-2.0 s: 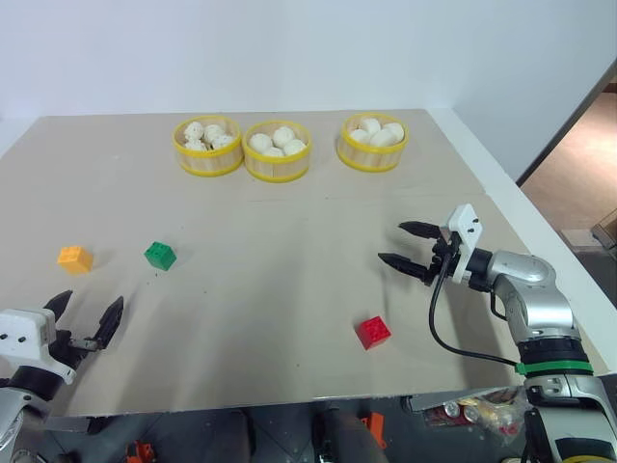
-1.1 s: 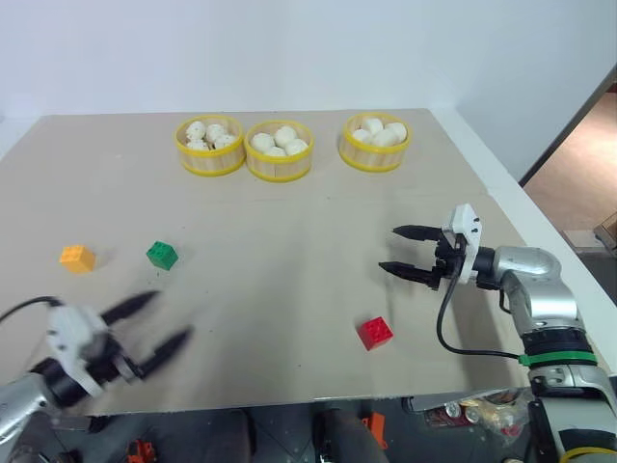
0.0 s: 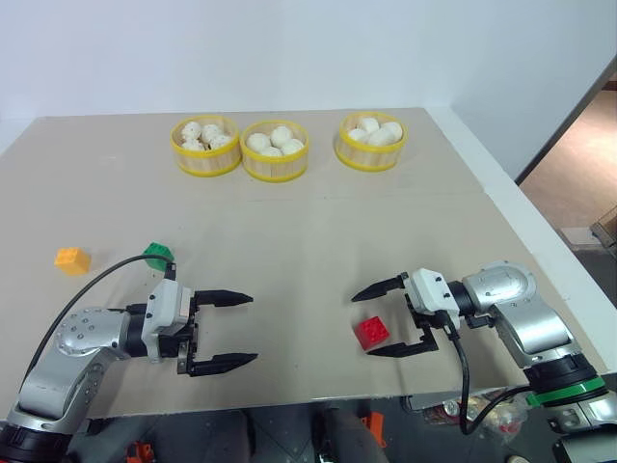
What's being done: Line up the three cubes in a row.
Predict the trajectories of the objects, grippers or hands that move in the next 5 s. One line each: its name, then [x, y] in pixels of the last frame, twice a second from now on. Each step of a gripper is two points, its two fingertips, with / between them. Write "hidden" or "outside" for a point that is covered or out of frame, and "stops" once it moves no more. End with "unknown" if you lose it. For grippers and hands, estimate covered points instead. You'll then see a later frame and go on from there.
red cube: [372, 333] [371, 330] [350, 280] stops
green cube: [158, 256] [158, 256] [158, 256] [158, 256] [158, 256] [158, 256] [158, 256] [158, 256] [153, 256] [207, 264] [260, 271]
left gripper: [254, 299]/[258, 355] [251, 302]/[256, 356] [249, 293]/[258, 345] [249, 290]/[260, 340] [229, 282]/[246, 326] [181, 255]/[211, 283] [141, 233]/[182, 248] [138, 241]/[177, 253] [141, 253]/[174, 255] [198, 258]/[224, 268] [254, 262]/[275, 281]
right gripper: [351, 300]/[366, 353] [352, 319]/[361, 344] [335, 268]/[337, 291] [331, 267]/[333, 286] [326, 259]/[328, 282] [321, 238]/[319, 270] [316, 221]/[310, 260] [318, 221]/[309, 263] [320, 218]/[310, 260] [325, 222]/[316, 263] [330, 226]/[322, 266]

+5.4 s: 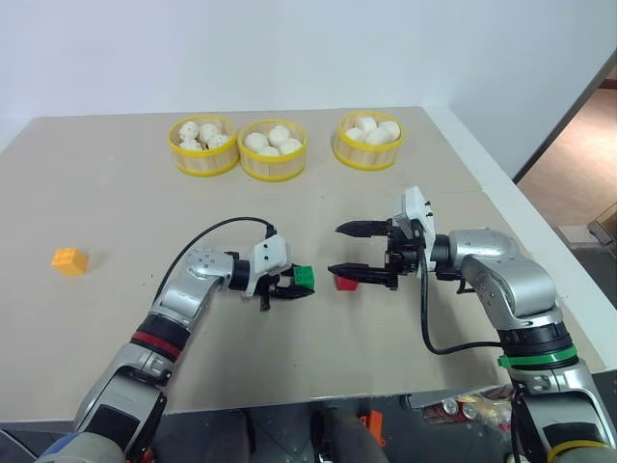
yellow cube: [71, 260] [71, 260] [71, 260] [71, 260] [71, 260] [86, 261] [105, 261] [194, 278] [250, 289] [257, 288] [261, 287]
left gripper: [300, 266]/[315, 291] [305, 264]/[312, 298] [253, 238]/[269, 275] [143, 215]/[183, 235] [43, 224]/[104, 229] [50, 237]/[103, 239] [84, 250]/[123, 253] [188, 271]/[210, 286] [249, 278]/[261, 303] [256, 277]/[266, 302] [262, 276]/[271, 301]
right gripper: [335, 230]/[327, 268] [335, 231]/[327, 270] [335, 235]/[328, 275] [327, 227]/[321, 270] [312, 216]/[307, 261] [312, 217]/[308, 262] [315, 221]/[311, 266] [320, 223]/[317, 268] [328, 231]/[324, 274] stops

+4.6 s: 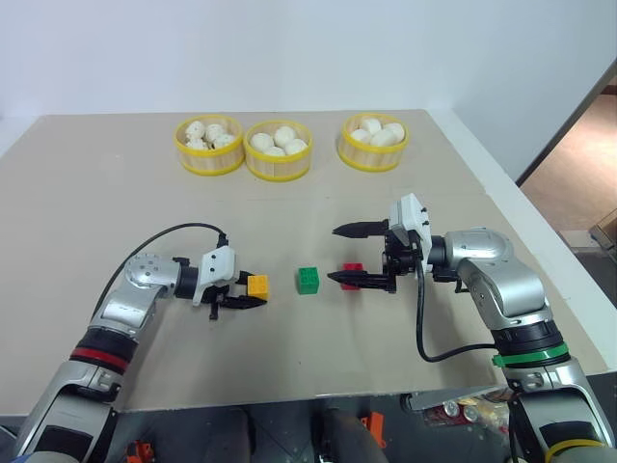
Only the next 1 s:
left gripper: [256, 277]/[267, 302] [264, 275]/[272, 301] [260, 274]/[261, 315]

